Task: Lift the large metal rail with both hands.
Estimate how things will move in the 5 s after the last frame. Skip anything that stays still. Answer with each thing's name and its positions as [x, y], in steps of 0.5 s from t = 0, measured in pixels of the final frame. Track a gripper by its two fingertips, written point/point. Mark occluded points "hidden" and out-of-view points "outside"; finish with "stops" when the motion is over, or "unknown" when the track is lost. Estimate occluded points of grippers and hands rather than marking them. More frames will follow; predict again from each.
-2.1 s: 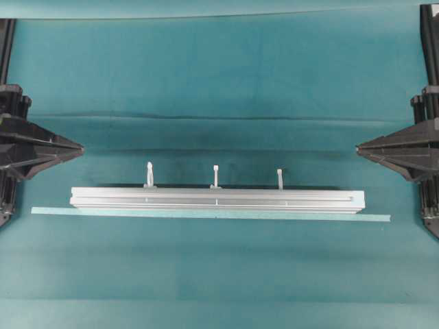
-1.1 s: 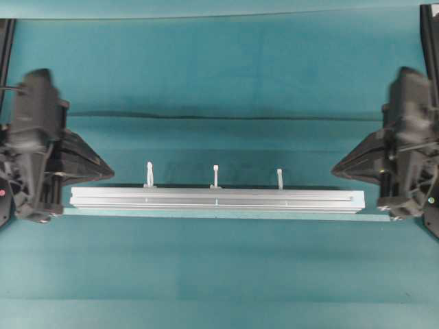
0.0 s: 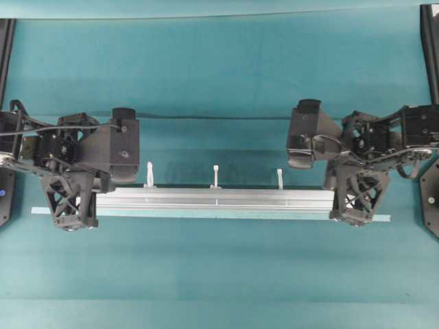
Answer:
large silver metal rail: [217, 200] [217, 200] [217, 200] [217, 200] [217, 200] [217, 200] [217, 200] [217, 200] [217, 188] [215, 174] [214, 160]
left gripper: [115, 189]/[115, 186] [119, 208]/[121, 174] [128, 217]/[130, 174] [134, 220]/[136, 178] [139, 221]/[142, 180] [142, 216]/[144, 186] [143, 211]/[144, 189] [143, 209]/[144, 190] [134, 198]/[135, 178] [123, 184]/[124, 162] [112, 170]/[113, 146]
right gripper: [323, 188]/[323, 185] [311, 207]/[310, 173] [304, 217]/[303, 174] [299, 221]/[298, 179] [295, 222]/[294, 181] [292, 217]/[292, 188] [292, 213]/[291, 191] [292, 211]/[291, 192] [300, 200]/[300, 180] [311, 188]/[311, 165] [322, 175]/[322, 150]

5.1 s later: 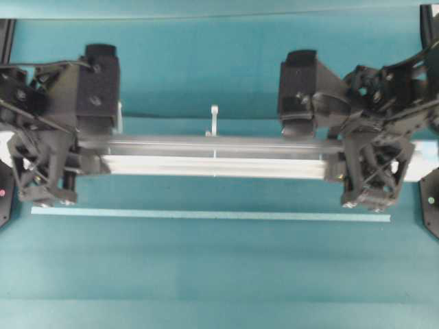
large silver metal rail: [214, 156] [209, 138] [205, 126] [207, 137] [209, 148] [211, 160] [212, 173] [214, 183] [215, 191] [217, 196] [218, 199]
left gripper: [109, 167]/[110, 143] [94, 152]/[95, 122] [84, 141]/[85, 108] [95, 151]/[96, 121] [106, 160]/[107, 134] [117, 170]/[119, 147] [128, 182]/[129, 161] [135, 191]/[136, 171] [140, 197]/[141, 179] [142, 203]/[144, 185] [144, 208]/[145, 189]
right gripper: [324, 172]/[324, 147] [328, 158]/[328, 127] [329, 148]/[329, 114] [322, 155]/[321, 125] [314, 163]/[314, 137] [307, 172]/[306, 149] [299, 183]/[299, 163] [296, 193]/[295, 174] [294, 203]/[294, 183] [293, 207]/[292, 189] [293, 210]/[293, 191]

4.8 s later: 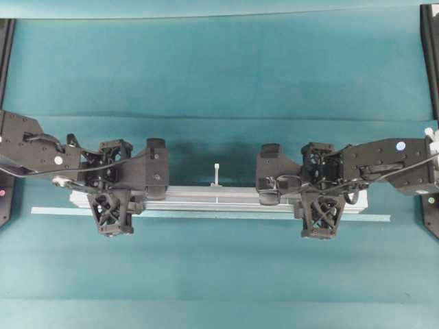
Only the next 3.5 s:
left gripper: [144, 207]/[145, 188] [145, 208]/[145, 190] [146, 208]/[146, 189] [146, 209]/[146, 189] [144, 209]/[144, 185] [136, 207]/[137, 175] [128, 203]/[129, 164] [119, 191]/[121, 149]
right gripper: [294, 209]/[293, 191] [293, 210]/[292, 192] [294, 210]/[293, 192] [294, 212]/[293, 190] [294, 218]/[293, 181] [291, 211]/[290, 173] [290, 202]/[291, 162] [301, 186]/[303, 143]

